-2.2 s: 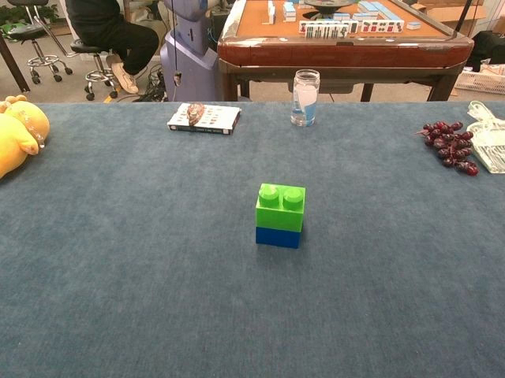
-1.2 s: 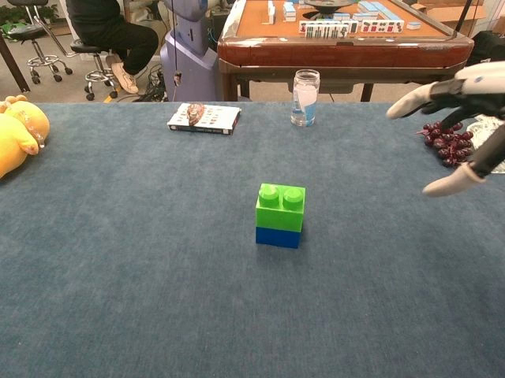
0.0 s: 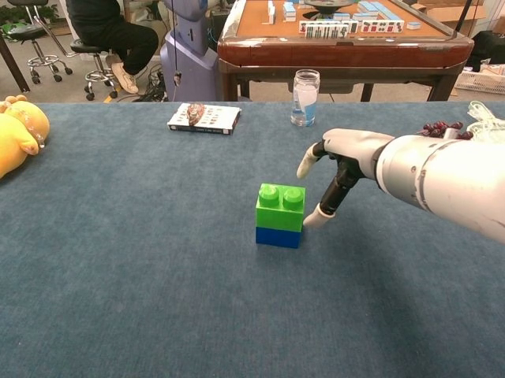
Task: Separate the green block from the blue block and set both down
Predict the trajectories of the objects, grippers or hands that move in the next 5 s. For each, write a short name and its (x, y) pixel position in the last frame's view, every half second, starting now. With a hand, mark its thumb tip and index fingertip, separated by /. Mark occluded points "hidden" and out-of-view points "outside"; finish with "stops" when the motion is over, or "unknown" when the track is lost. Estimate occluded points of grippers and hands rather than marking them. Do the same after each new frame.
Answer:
green toy block: (280, 207) (280, 207) (283, 205) (286, 204) (286, 204) (283, 202) (287, 144) (291, 64) (273, 32) (241, 32) (212, 39)
blue toy block: (279, 225) (279, 225) (281, 223) (285, 221) (284, 221) (282, 220) (284, 166) (281, 93) (260, 65) (228, 67) (200, 75)
left robot hand: outside outside outside outside outside outside outside outside outside (75, 105)/(96, 67) (100, 87)/(117, 54)
right robot hand: (305, 224)/(299, 176) (294, 224)/(292, 180) (292, 219)/(292, 177) (294, 216)/(293, 175) (286, 217)/(286, 178) (282, 219)/(285, 183) (286, 161)/(291, 123) (287, 82)/(298, 39) (268, 50)/(284, 4) (236, 48)/(256, 3) (205, 57)/(227, 8)

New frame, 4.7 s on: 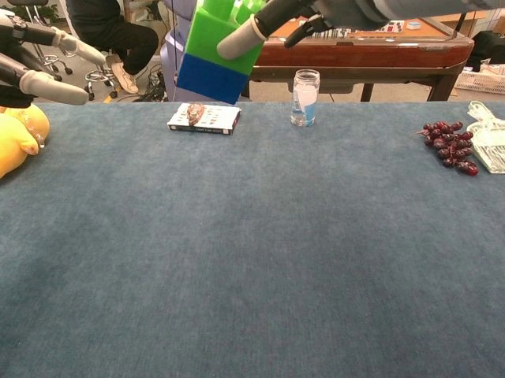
green toy block: (226, 35) (203, 41) (190, 39) (182, 46) (172, 45) (166, 47) (162, 46) (175, 48) (223, 54) (293, 102) (339, 215)
blue toy block: (213, 71) (192, 77) (180, 75) (172, 81) (162, 80) (156, 83) (151, 85) (148, 95) (138, 120) (131, 158) (152, 172)
left robot hand: (86, 98)/(103, 61) (109, 81)/(126, 50) (125, 84)/(140, 49) (137, 89)/(151, 54) (148, 91)/(151, 50) (152, 93)/(145, 54) (152, 92)/(142, 56) (149, 100)/(138, 67) (135, 133)/(127, 88) (126, 176)/(125, 124) (104, 181)/(118, 108)
right robot hand: (219, 51)/(241, 5) (196, 59)/(219, 9) (184, 54)/(208, 9) (174, 64)/(200, 17) (165, 60)/(193, 17) (157, 64)/(188, 20) (153, 63)/(186, 21) (167, 65)/(199, 23) (216, 73)/(242, 28) (289, 120)/(302, 80) (323, 142)/(330, 78)

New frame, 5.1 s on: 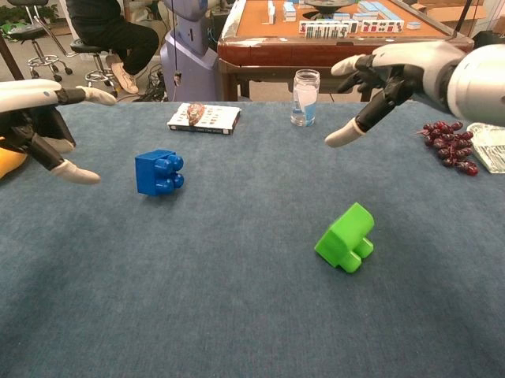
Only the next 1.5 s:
blue toy block: (158, 172) (159, 183) stops
right robot hand: (327, 143)/(332, 72) (476, 106)/(462, 24) outside outside

